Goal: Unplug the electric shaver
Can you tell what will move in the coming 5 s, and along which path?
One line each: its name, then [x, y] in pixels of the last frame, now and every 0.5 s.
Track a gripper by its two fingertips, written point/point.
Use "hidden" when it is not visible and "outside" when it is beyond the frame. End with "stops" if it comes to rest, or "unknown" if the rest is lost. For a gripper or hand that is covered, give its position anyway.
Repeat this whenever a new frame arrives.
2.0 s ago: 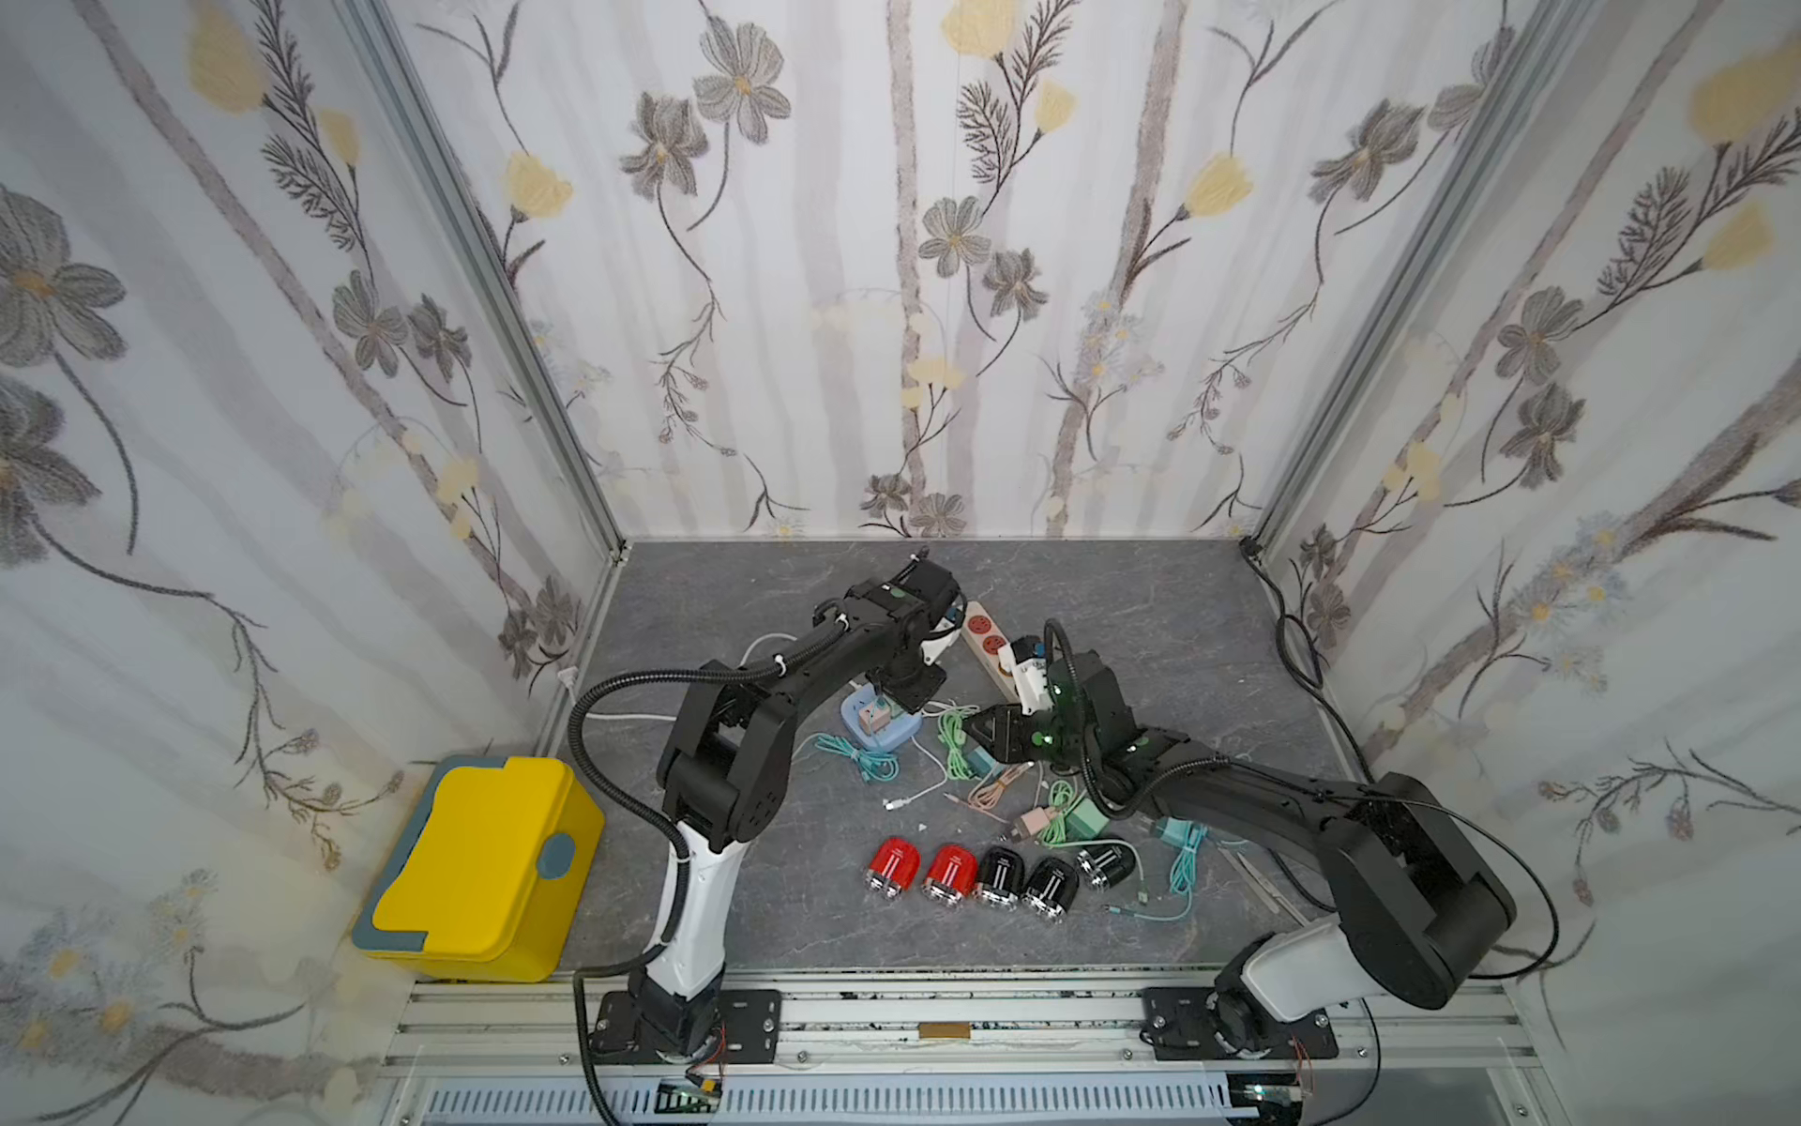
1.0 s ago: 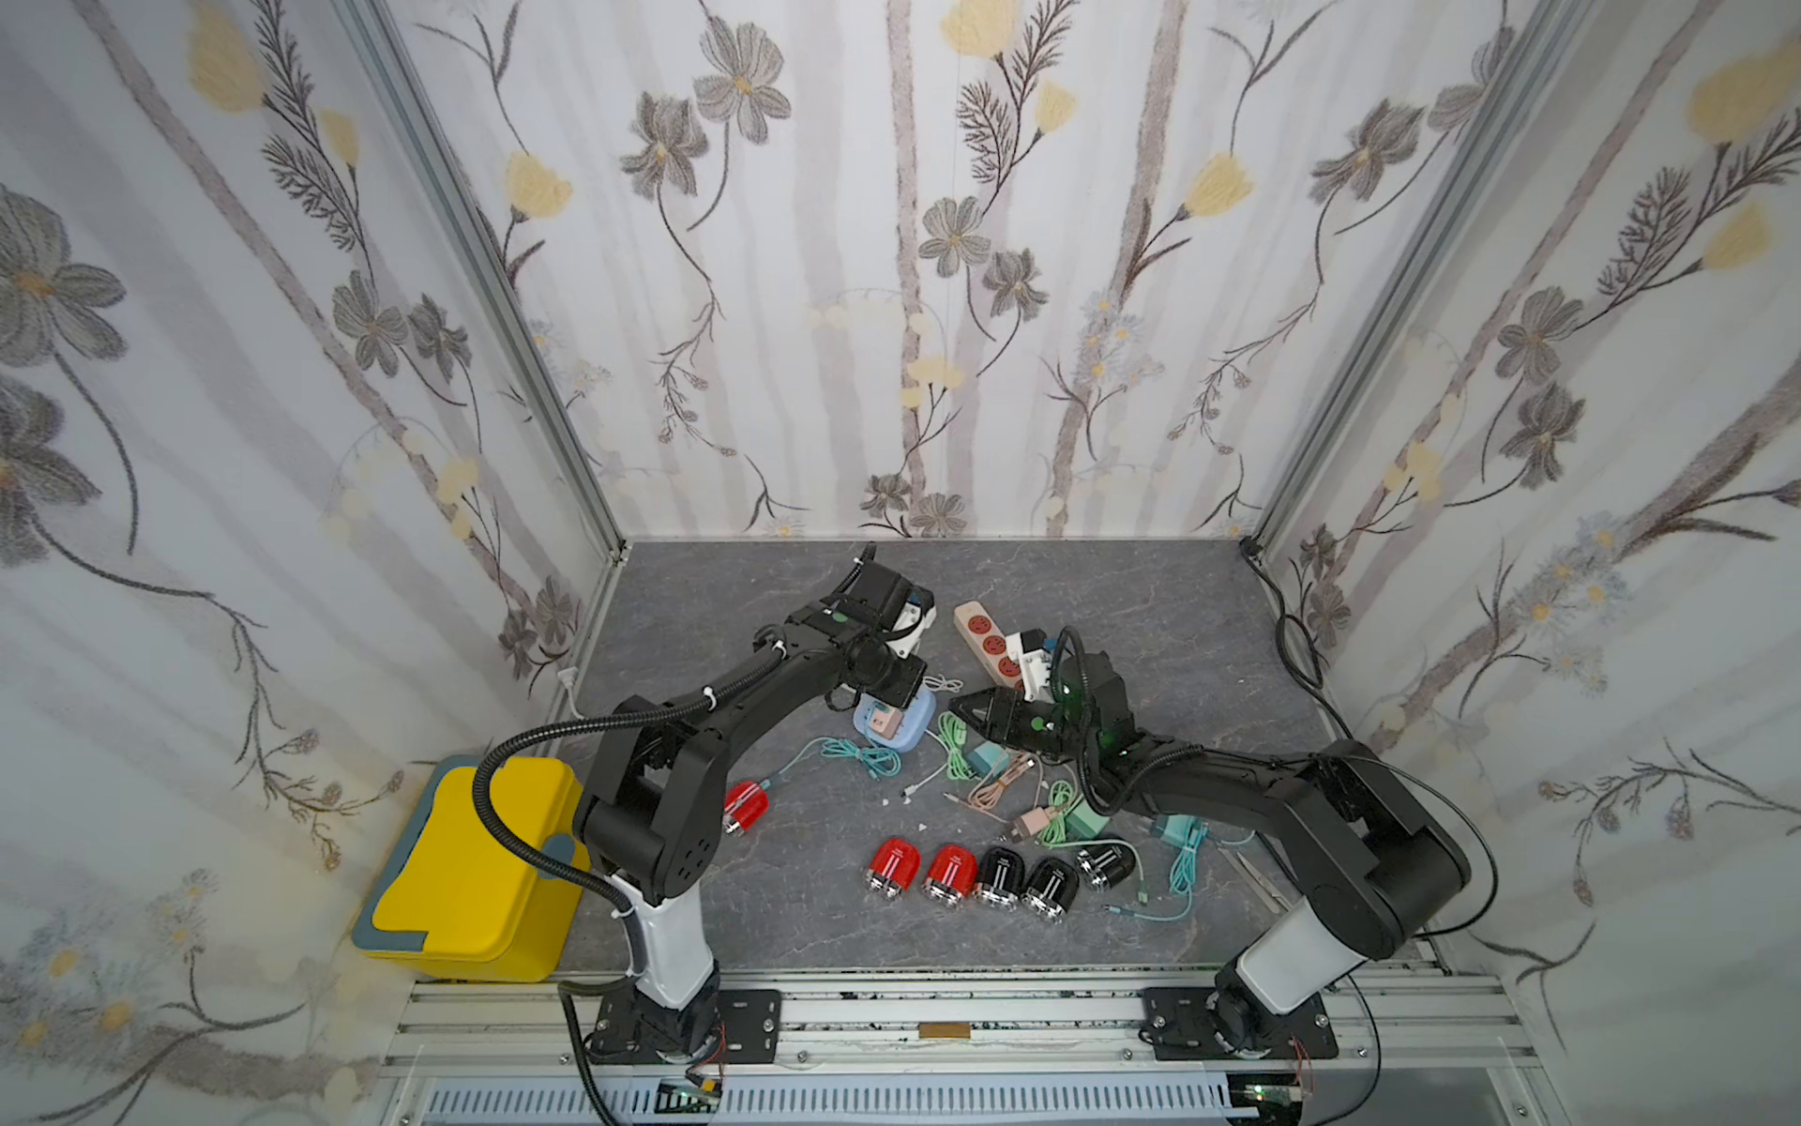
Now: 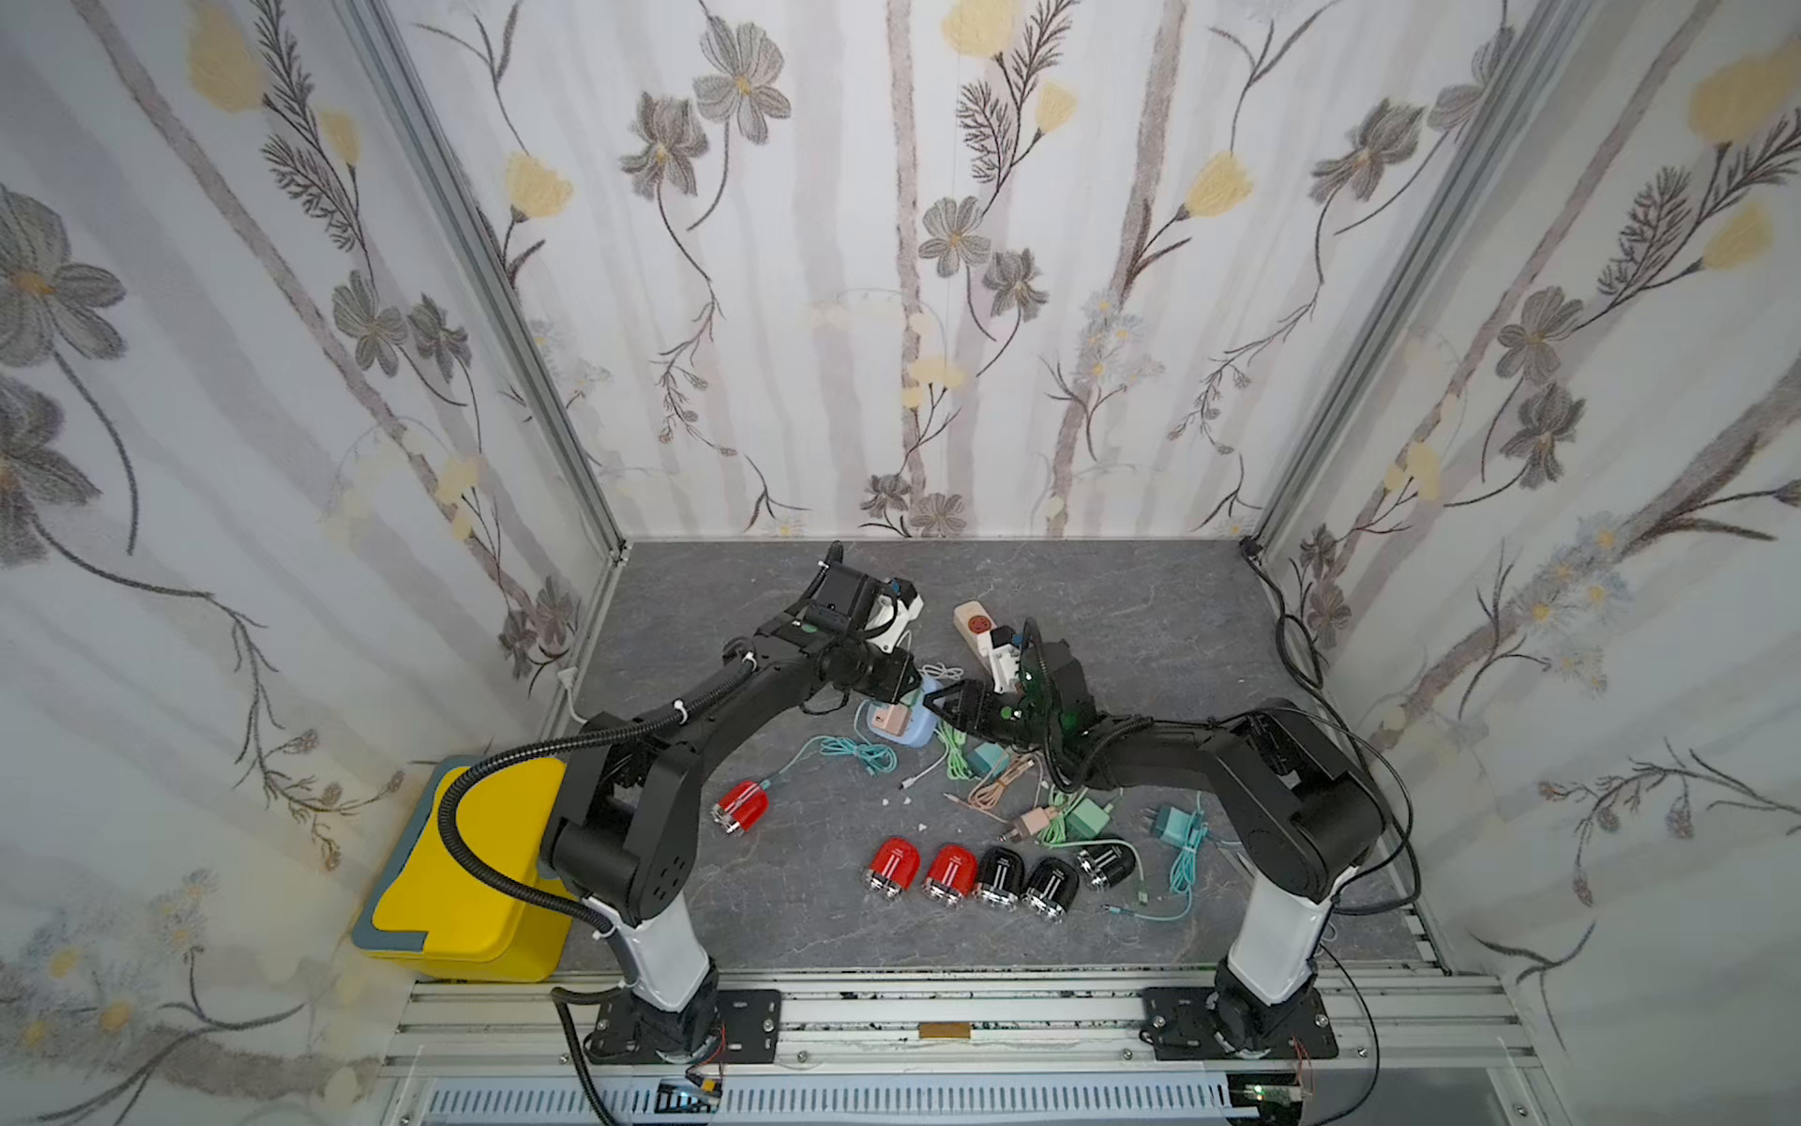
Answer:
blue socket cube: [903, 715] [898, 715] [903, 715] [904, 712] [900, 706] [895, 699] [892, 692] [888, 680] [872, 665] [872, 670] hidden
green charger plug: [912, 695] [903, 692] [908, 695] [909, 678] [901, 634] [894, 589] [890, 541] [897, 497] [913, 507] [900, 575] [913, 623]
pink charger plug: [886, 718] [878, 721] [887, 720] [890, 721] [884, 716] [878, 710] [875, 700] [872, 683] [859, 668] [861, 673] hidden
teal charging cable: [853, 754] [850, 754] [850, 756] [849, 756] [847, 753] [845, 750] [845, 745] [845, 735] [836, 723] [827, 721] hidden
white charging cable: [937, 690] [926, 676] [926, 673] [915, 664] [894, 650] [873, 636] [856, 622] [853, 610] [867, 622] [836, 685] [848, 718]
robot's left gripper: [907, 678]/[918, 682] [897, 678]/[907, 681] [902, 676]/[912, 679] [898, 677]/[908, 680] [906, 671]/[918, 675] [889, 609]/[902, 612] [896, 536]/[909, 541] [901, 486]/[915, 492] [914, 491]/[927, 500] [893, 572]/[906, 581] [899, 621]/[911, 628]
robot's right gripper: [925, 700]/[940, 707] [920, 696]/[934, 700] [921, 698]/[930, 700] [928, 698]/[936, 700] [931, 692]/[942, 695] [915, 688]/[925, 692] [912, 680]/[921, 686] [907, 669]/[916, 676] [888, 652]/[896, 662] [889, 657]/[904, 674] [919, 666]/[940, 679]

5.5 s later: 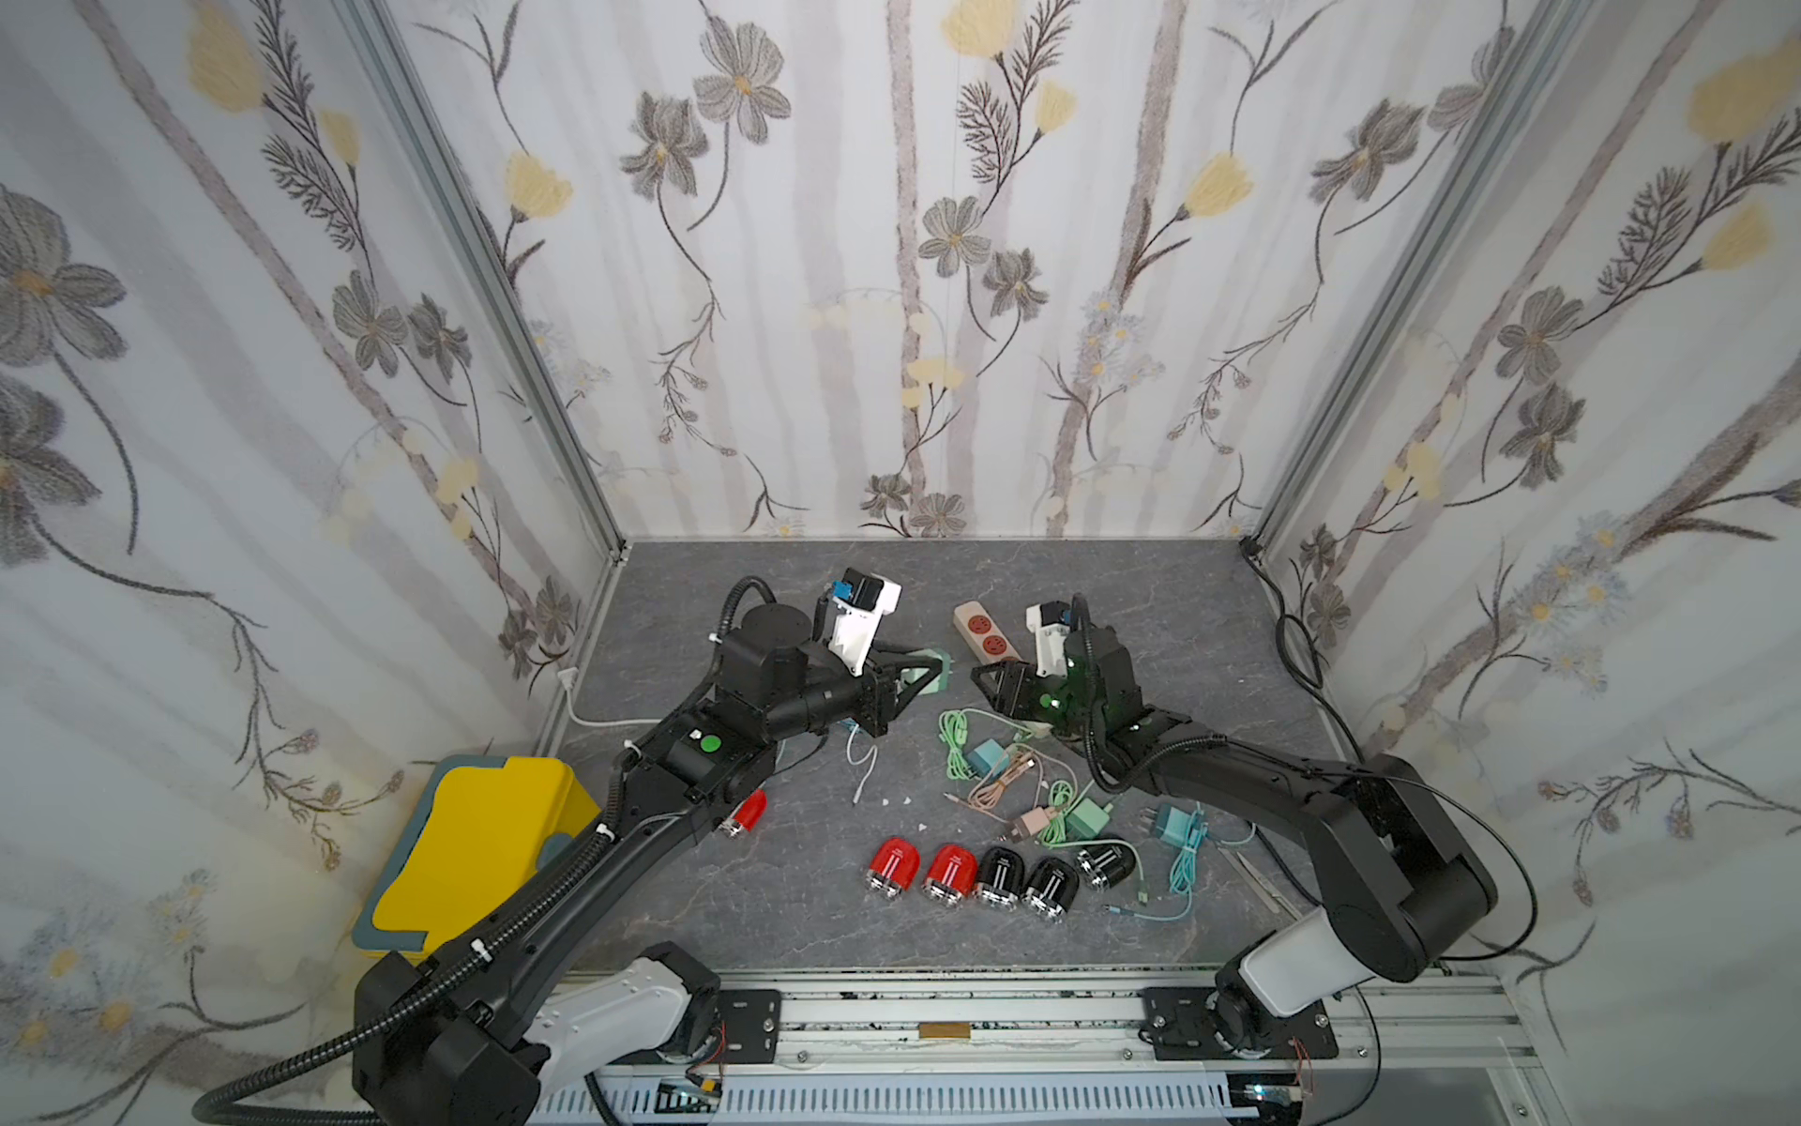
green charger plug: [926, 670] [926, 695] [909, 780] [920, 808] stops
white charging cable: [861, 752] [900, 777] [864, 819] [864, 830] [866, 823] [864, 816] [871, 821] [881, 816] [884, 794] stops
robot's left gripper: [928, 658]/[939, 665] [933, 685]/[943, 692] [917, 768]/[927, 772] [922, 800]/[933, 803] [884, 769]/[944, 777] [824, 770]/[889, 765] [855, 799]/[914, 788] [866, 788]/[927, 782] [760, 789]/[829, 772] [719, 793]/[788, 772] [746, 801]/[804, 785]
robot's right gripper: [972, 673]/[994, 677] [980, 674]/[1002, 676] [979, 677]/[1000, 679] [981, 681]/[1002, 683] [981, 683]/[1003, 685] [970, 684]/[992, 685] [964, 689]/[987, 689] [963, 691]/[986, 690] [935, 715]/[953, 711] [925, 720]/[943, 715] [920, 717]/[938, 712]

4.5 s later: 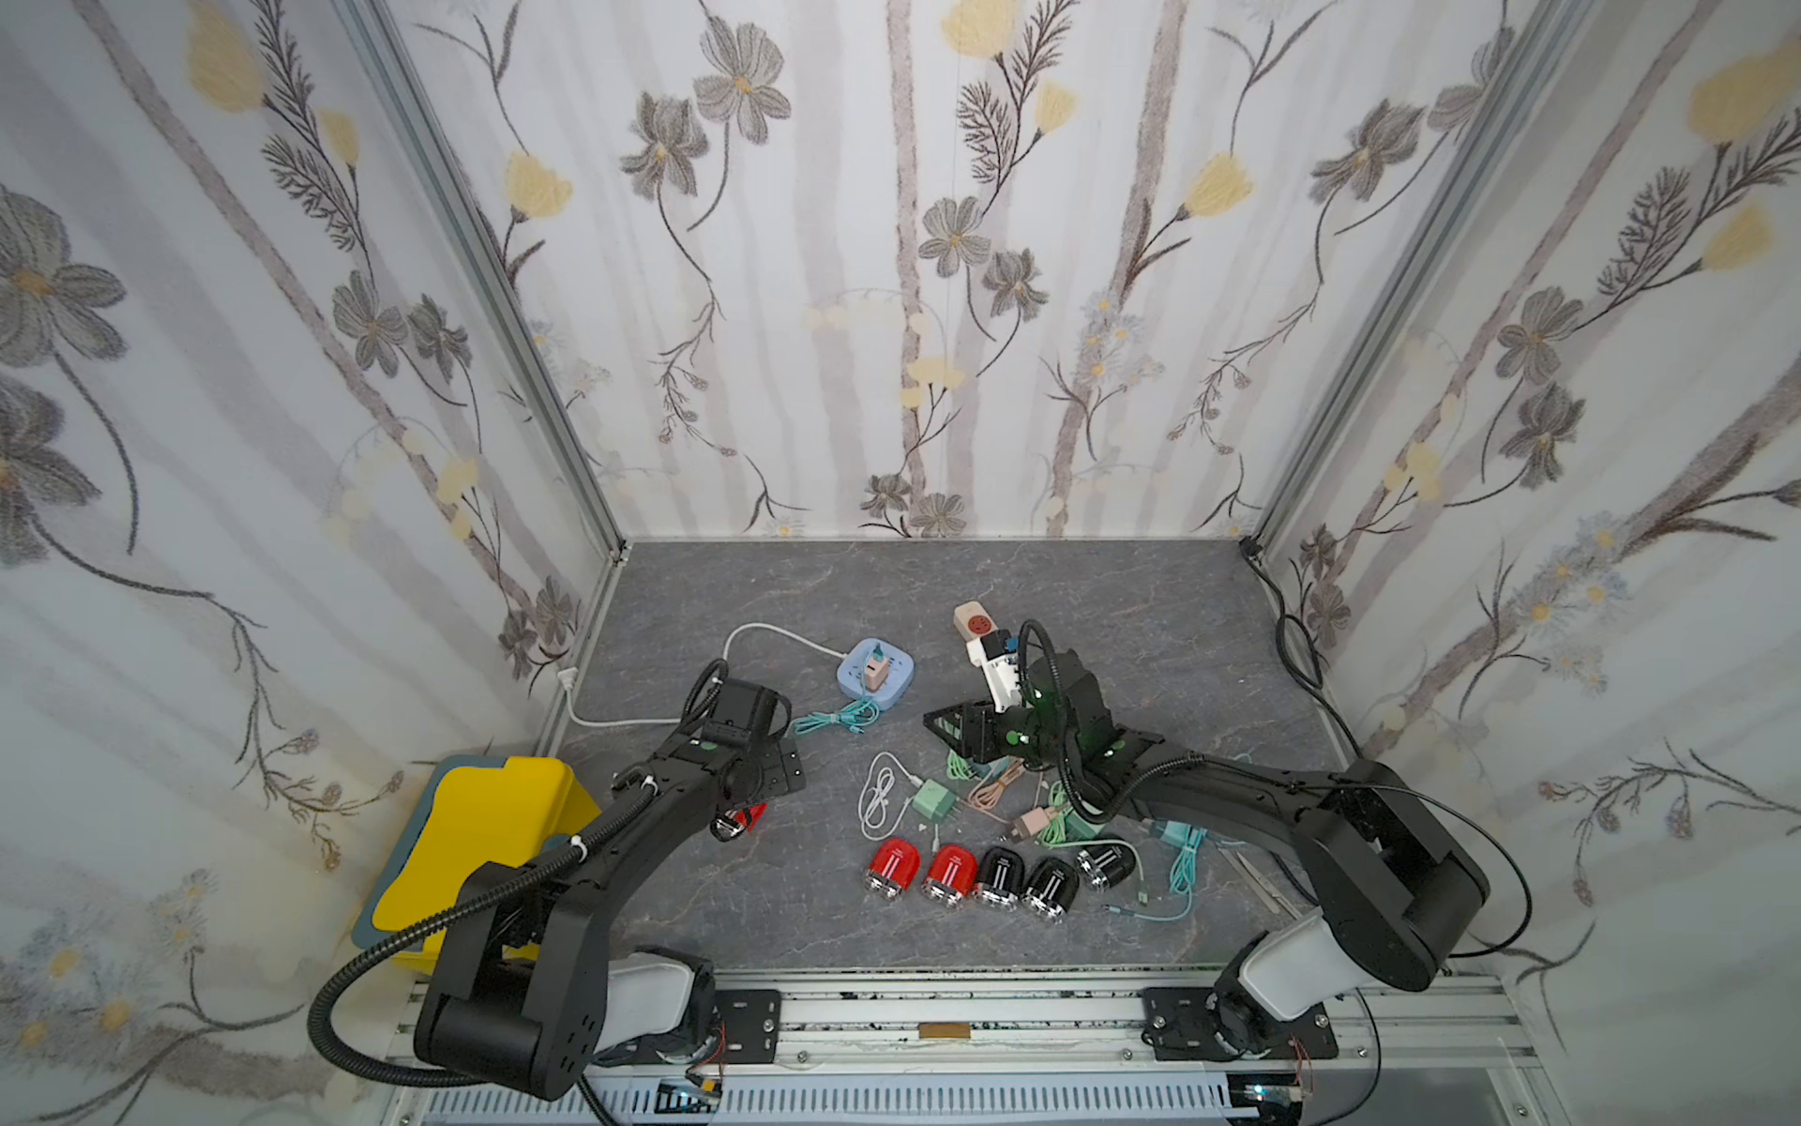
red electric shaver: [740, 808] [760, 812] [779, 815] [799, 819] [867, 777] [912, 777] [923, 780] stops
teal charging cable: [836, 721] [841, 720] [847, 719] [853, 718] [878, 715] [903, 718] [917, 721] [928, 716] [940, 709] stops
robot's left gripper: [719, 793]/[788, 772] [746, 801]/[804, 785] [766, 820]/[817, 812] [793, 818]/[824, 816] [859, 768]/[887, 770] [905, 758]/[931, 769] [919, 764]/[945, 778] [922, 765]/[949, 779] [935, 751]/[964, 767] [934, 765]/[963, 781] [909, 762]/[940, 776]
robot's right gripper: [925, 720]/[943, 715] [920, 717]/[938, 712] [919, 720]/[937, 715] [924, 723]/[941, 718] [930, 716]/[946, 715] [936, 716]/[948, 716] [928, 734]/[937, 733] [924, 741]/[925, 741] [941, 724]/[942, 724] [968, 695]/[969, 695] [962, 697]/[963, 697]

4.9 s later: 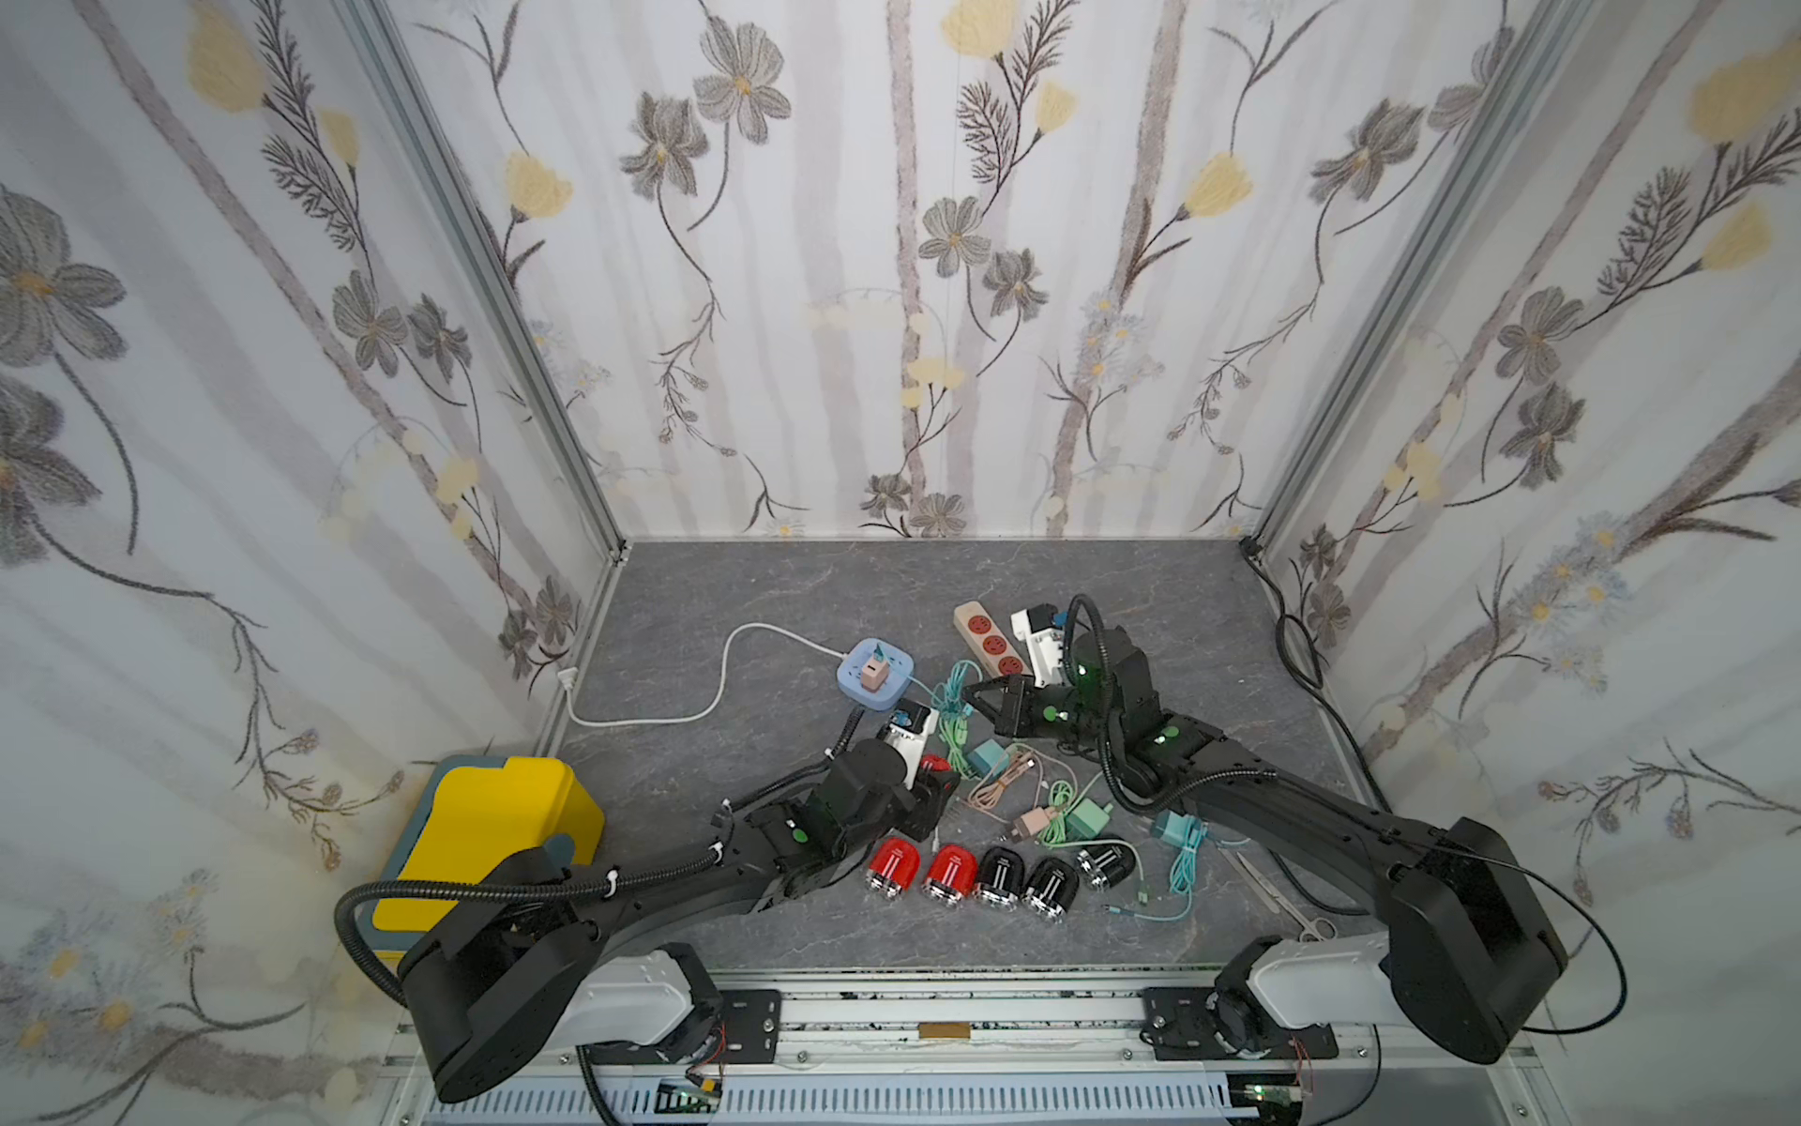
red electric shaver: [931, 768] hidden hidden [824, 864] stops
teal charging cable: [951, 698] [939, 705] [930, 712] [916, 721] [883, 733] [851, 738] [847, 749] [867, 739] stops
robot's left gripper: [922, 762]/[952, 777] [840, 807]/[874, 811] [814, 854]/[848, 854] [797, 843]/[853, 834] [773, 774]/[834, 746] [730, 731]/[787, 698] [738, 730]/[792, 699] [754, 724]/[807, 696] [801, 721]/[858, 704] [827, 700]/[887, 686] [846, 665]/[907, 664]
robot's right gripper: [965, 693]/[966, 693] [948, 715]/[949, 715] [939, 722]/[940, 722] [929, 728]/[930, 727] [867, 757]/[868, 757] [817, 765]/[818, 765] [816, 768]/[828, 766] [853, 756]/[887, 750] [914, 710]/[962, 704] [954, 703]/[1011, 695] [964, 695]/[1023, 688]

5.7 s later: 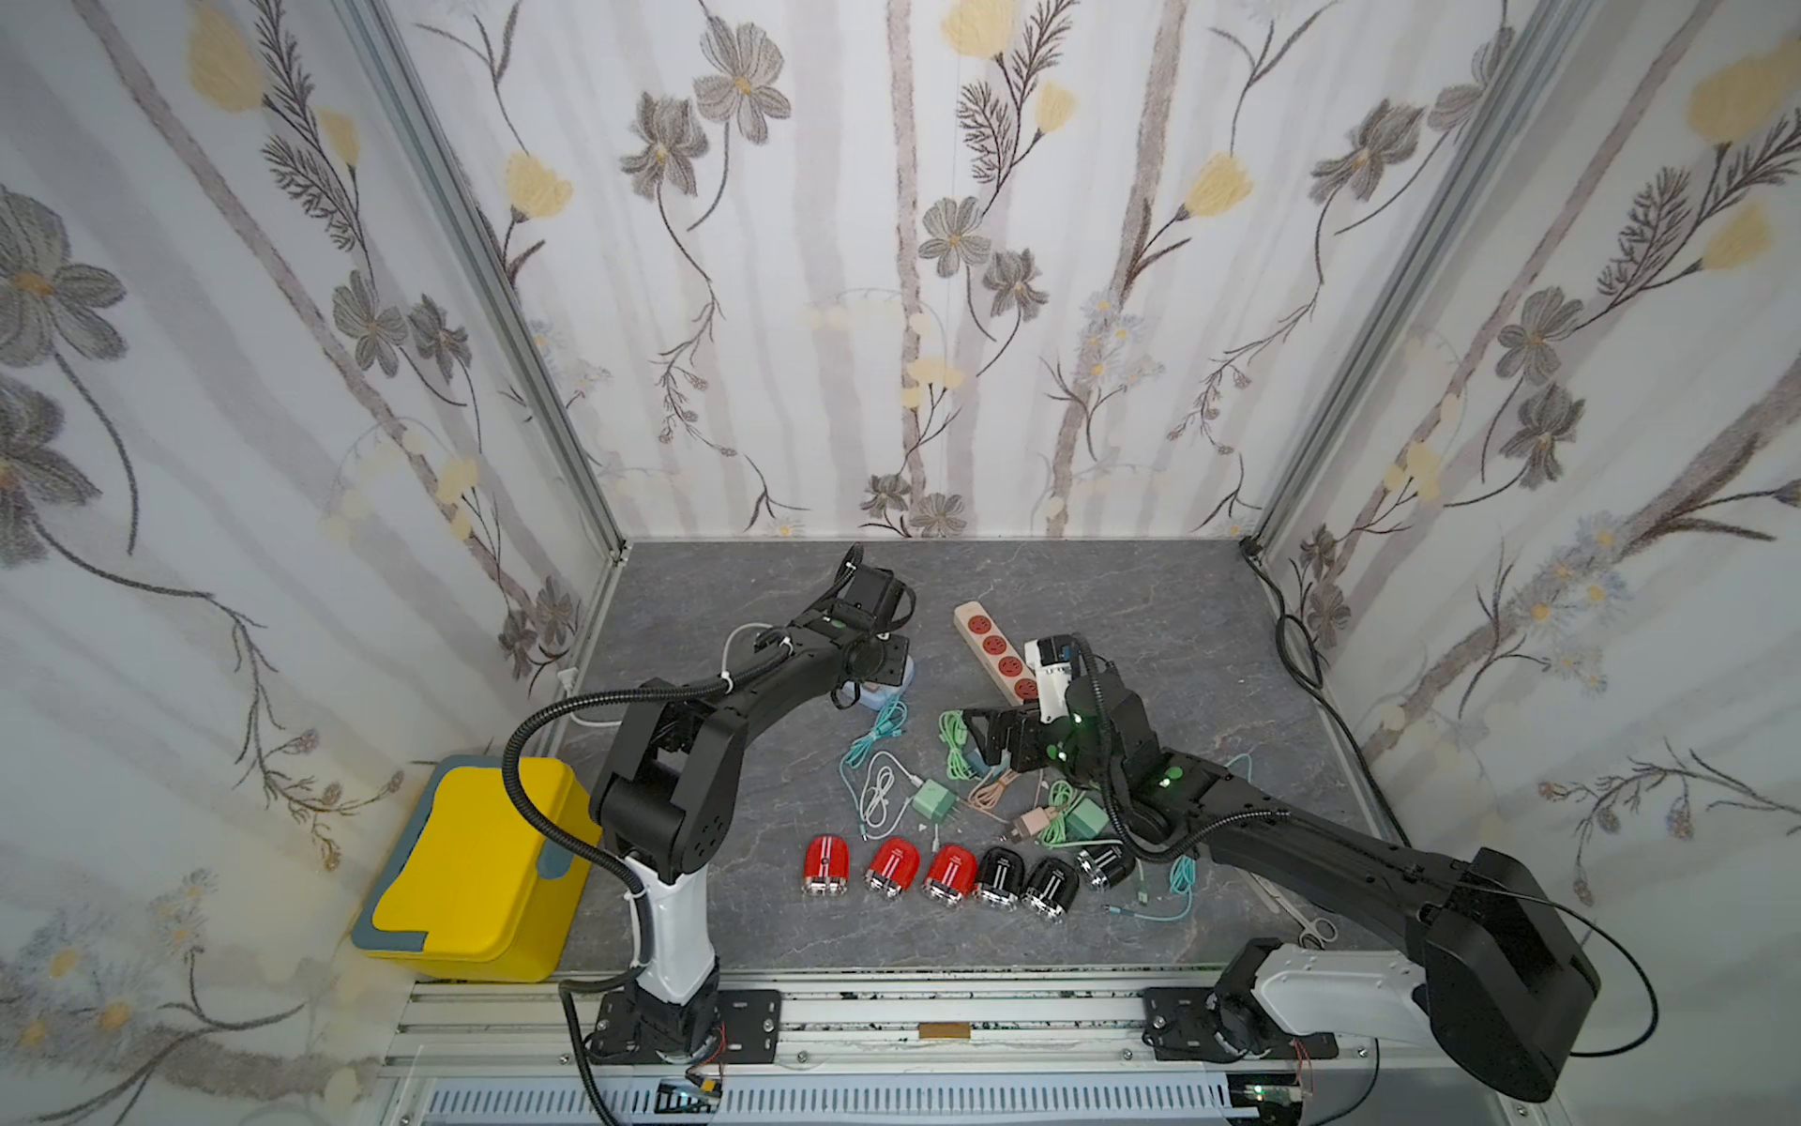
pink charger plug: hidden hidden hidden hidden hidden [886, 684] [886, 684] [870, 681] [860, 686] [851, 691] [841, 695]
teal charging cable: [875, 735] [875, 735] [873, 738] [876, 745] [873, 748] [864, 746] [860, 746] [841, 749] [838, 755] [834, 762] [830, 768]
robot's left gripper: [864, 656]/[899, 663] [873, 662]/[896, 668] [877, 668]/[892, 671] [884, 674]/[898, 677] [882, 672]/[894, 673] [885, 673]/[897, 674] [886, 673]/[897, 673] [868, 669]/[878, 669] [870, 677]/[882, 678] [846, 679]/[859, 680] [839, 679]/[853, 680]
robot's right gripper: [966, 714]/[1022, 704] [966, 714]/[1020, 706] [971, 711]/[1023, 706] [967, 689]/[988, 696] [937, 678]/[953, 686] [920, 675]/[935, 682] [915, 672]/[926, 678] [923, 673]/[931, 678] [914, 663]/[923, 669] [892, 657]/[901, 664] [872, 664]/[882, 674]

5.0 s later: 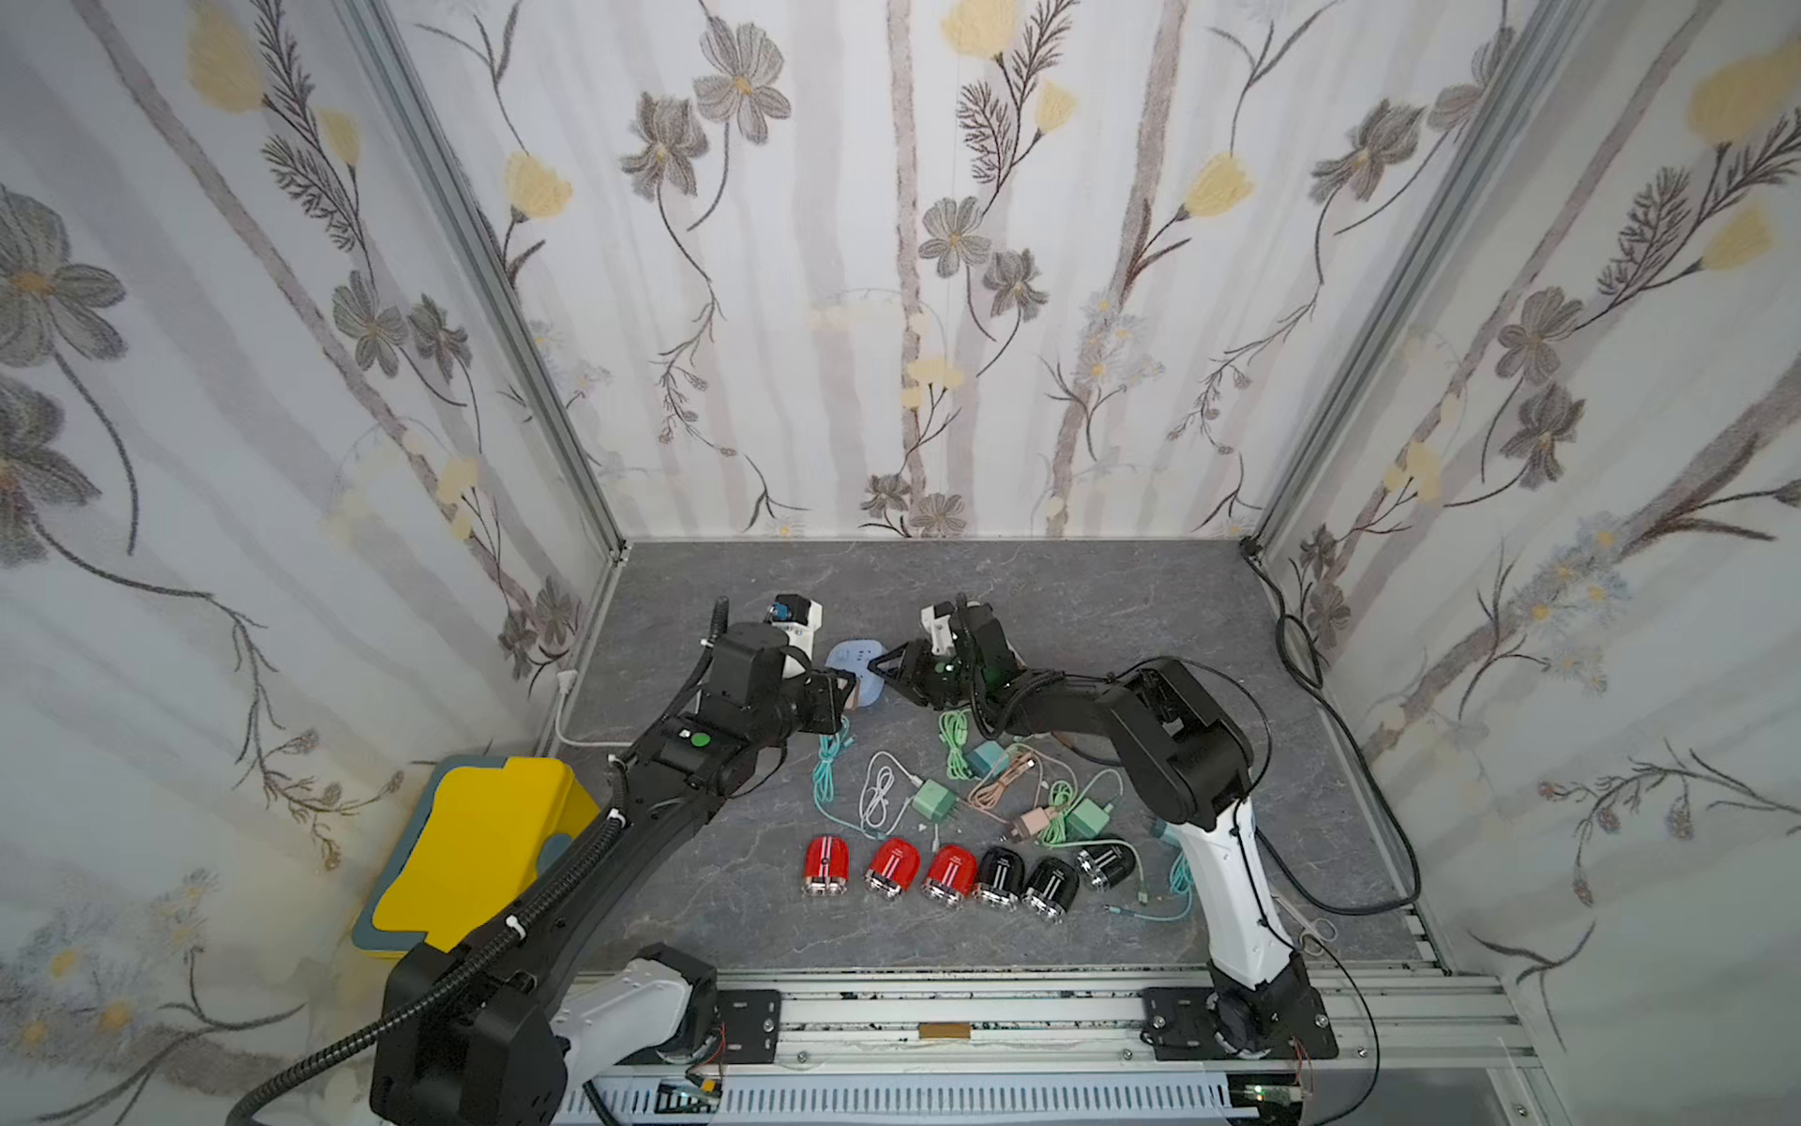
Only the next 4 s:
teal charging cable: [830, 768] [827, 768] [824, 766] [815, 753] [814, 759] [818, 788] [830, 816] stops
robot's left gripper: [839, 679]/[853, 680] [839, 680]/[853, 681] [832, 677]/[846, 677] [822, 646]/[837, 647] [814, 663]/[829, 665] [821, 715]/[836, 718] [836, 758]/[850, 760] [827, 774]/[860, 777] [797, 771]/[849, 773]
robot's right gripper: [872, 664]/[882, 674] [871, 665]/[887, 682] [880, 670]/[898, 686] [900, 663]/[923, 674] [932, 666]/[978, 667] [958, 688]/[1008, 682] [968, 711]/[1017, 704] stops

